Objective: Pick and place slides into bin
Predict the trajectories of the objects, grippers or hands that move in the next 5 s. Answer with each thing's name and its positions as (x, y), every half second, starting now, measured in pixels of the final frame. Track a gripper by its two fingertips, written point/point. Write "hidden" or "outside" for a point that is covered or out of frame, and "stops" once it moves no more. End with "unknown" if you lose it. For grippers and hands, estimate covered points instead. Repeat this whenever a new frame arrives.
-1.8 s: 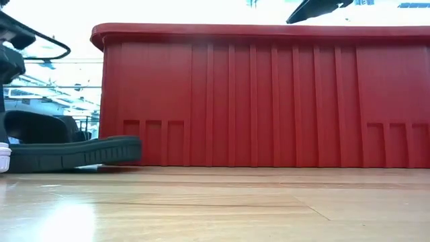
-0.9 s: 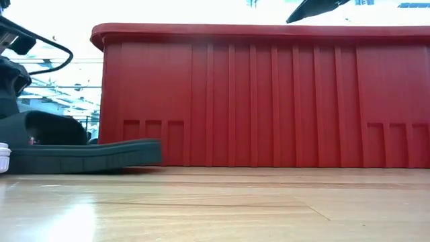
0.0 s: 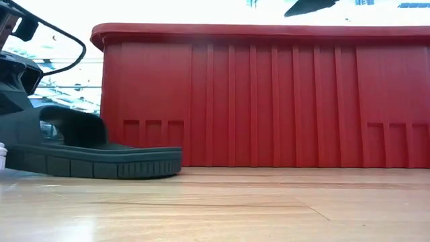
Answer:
black slide sandal: (79, 148) (82, 144) (104, 65) (121, 1) hidden (201, 0) (217, 3) (221, 7) (224, 3) (225, 2) (228, 1)
left gripper: (37, 117)/(37, 126) (44, 112)/(43, 122) outside outside outside outside outside (198, 0)/(198, 2) outside outside outside
right gripper: (284, 15)/(288, 16) (284, 15)/(288, 16) (284, 15)/(288, 16) (283, 12)/(286, 13) (279, 1)/(282, 2) outside outside outside (269, 0)/(286, 0) (257, 0)/(273, 0) (246, 0)/(260, 0)

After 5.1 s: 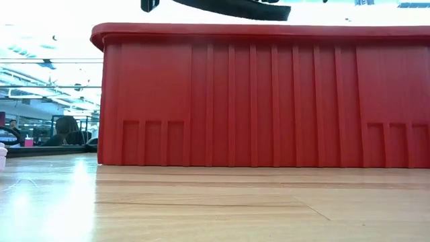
black slide sandal: (229, 0) (234, 0) (247, 2) (288, 11) (318, 29) (331, 38) (329, 35) (322, 30) (292, 20) (284, 16) (302, 29)
right gripper: (245, 0)/(259, 0) (243, 0)/(253, 1) (245, 0)/(250, 3) (273, 4)/(276, 9) (307, 21)/(310, 25) (323, 31)/(326, 35) (318, 27)/(322, 31) (309, 23)/(313, 27) (282, 11)/(285, 15) (273, 7)/(276, 12) (292, 24)/(296, 28)

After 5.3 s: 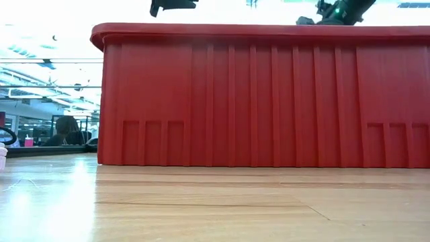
right gripper: (308, 37)/(312, 40) (317, 50)/(321, 52) (325, 63)/(330, 65) (331, 72)/(335, 73) (330, 75)/(335, 77) (329, 80)/(333, 81) (325, 84)/(330, 86) (321, 95)/(326, 96) stops

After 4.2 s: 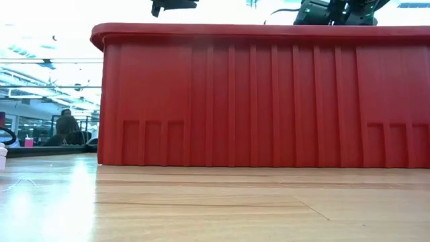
left gripper: (196, 6)/(199, 0) (196, 6)/(199, 0) (196, 6)/(199, 0) (196, 6)/(199, 0) (196, 6)/(199, 0) (196, 6)/(199, 0) (196, 6)/(199, 0) (196, 6)/(199, 0) (180, 12)/(184, 5) (161, 19)/(166, 10) (145, 24)/(151, 15)
right gripper: (321, 96)/(326, 97) (321, 97)/(326, 98) (321, 98)/(327, 99) (321, 99)/(327, 100) (318, 97)/(329, 98) (314, 98)/(335, 99) (314, 99)/(335, 100) (313, 99)/(336, 101) (312, 91)/(336, 93) (312, 79)/(336, 82) (315, 71)/(338, 74)

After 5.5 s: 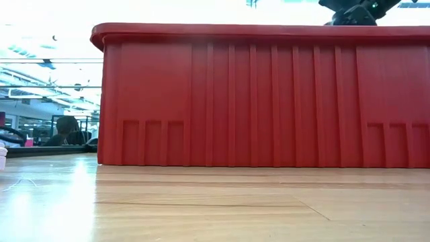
right gripper: (326, 74)/(349, 76) (329, 73)/(353, 75) (323, 69)/(346, 71) (319, 67)/(343, 69) (319, 67)/(343, 69) (319, 67)/(343, 69) (319, 67)/(343, 69) (319, 67)/(343, 69) (319, 67)/(343, 69) (319, 67)/(343, 69) (313, 67)/(336, 69)

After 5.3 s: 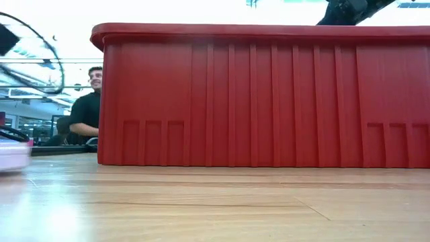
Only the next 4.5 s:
pink slide sandal: (3, 153) (0, 46) (0, 24) (48, 11) (128, 6) (192, 1) hidden hidden hidden hidden
left gripper: outside outside outside outside outside outside outside (220, 75)/(227, 74) (221, 96)/(228, 95) (218, 110)/(228, 109)

